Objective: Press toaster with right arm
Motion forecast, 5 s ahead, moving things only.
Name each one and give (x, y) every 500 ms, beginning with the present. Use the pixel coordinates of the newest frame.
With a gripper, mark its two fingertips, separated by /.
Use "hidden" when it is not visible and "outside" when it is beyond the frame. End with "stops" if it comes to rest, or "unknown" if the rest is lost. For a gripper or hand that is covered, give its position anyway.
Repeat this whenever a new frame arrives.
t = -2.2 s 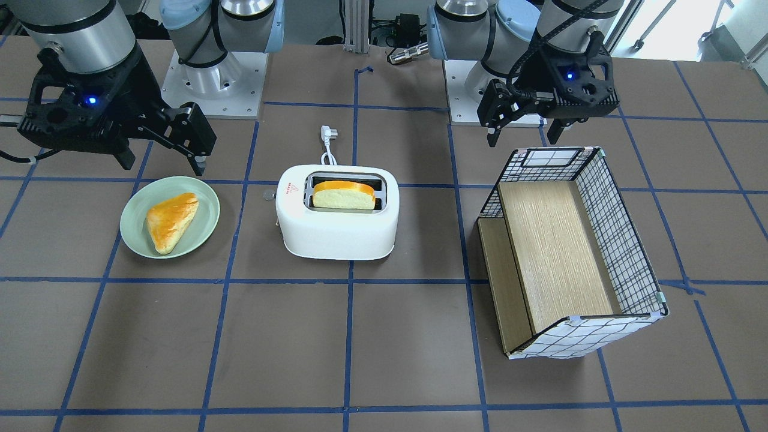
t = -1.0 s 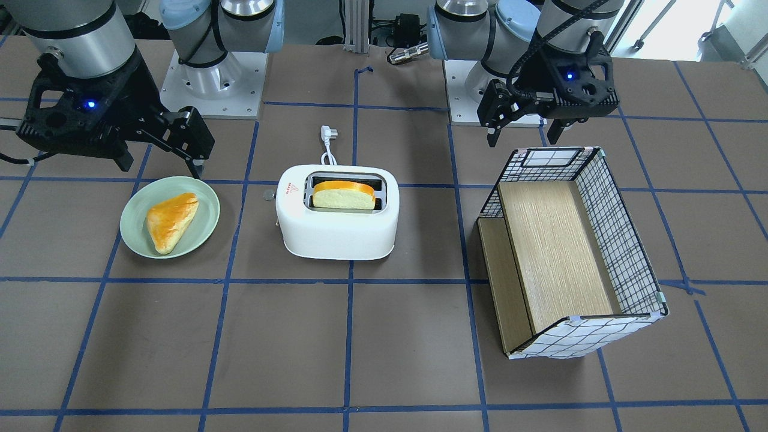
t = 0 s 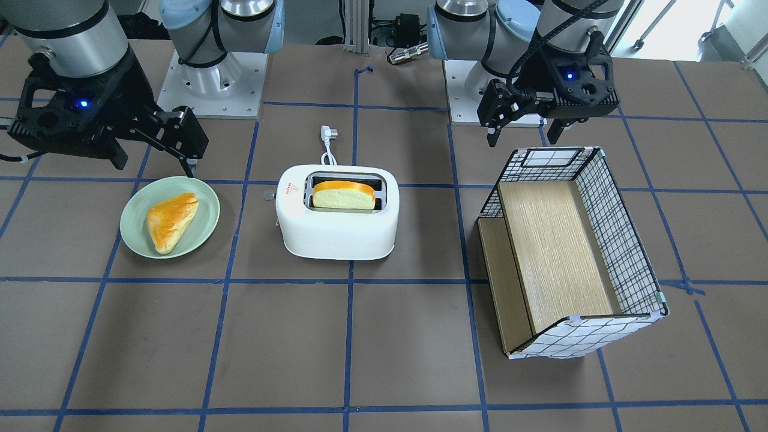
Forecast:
left gripper: (120, 168)/(191, 175) (148, 166)/(198, 170) (177, 163)/(205, 164) (205, 161)/(212, 159) (220, 171)/(224, 167) (234, 181)/(236, 176) (249, 189)/(250, 184) (258, 191)/(260, 186) (265, 190)/(266, 185) (268, 193)/(269, 188) (271, 197)/(272, 192)

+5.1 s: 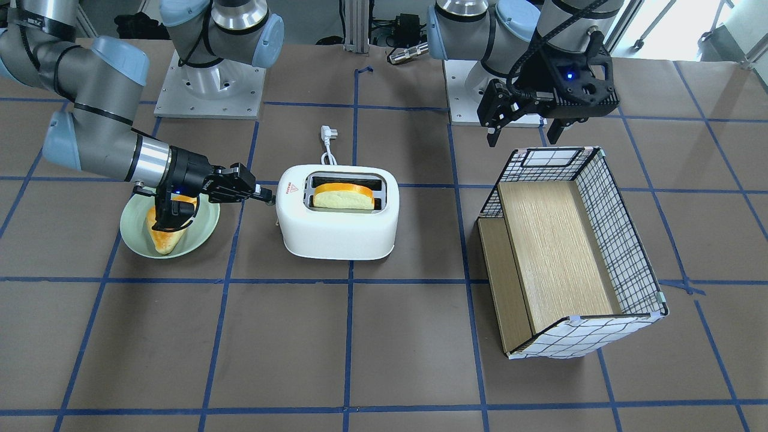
left gripper: (271, 198)/(272, 193) (272, 201)/(273, 197) (273, 205)/(274, 201) (274, 208)/(275, 204) (274, 209)/(275, 205) (263, 212)/(264, 209) (250, 217)/(252, 212) (236, 219)/(239, 215) (209, 202)/(213, 199) (182, 186)/(187, 183) (160, 174)/(174, 174)

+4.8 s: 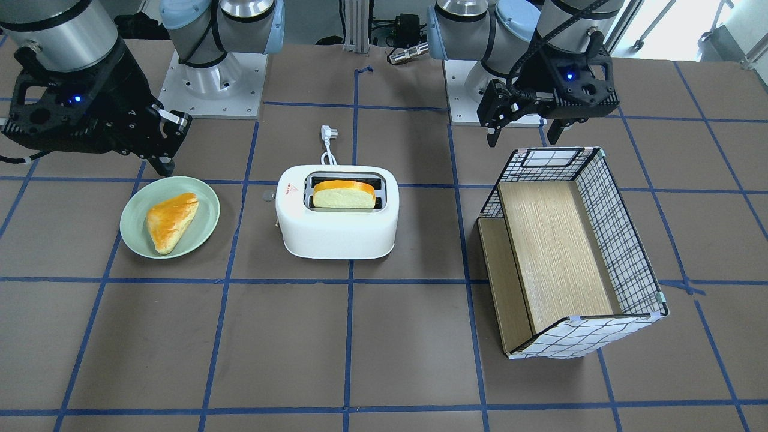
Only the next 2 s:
left gripper: (163, 174)/(169, 173) (153, 175)/(186, 176) (142, 176)/(202, 180) (137, 176)/(210, 181) (137, 176)/(210, 181)

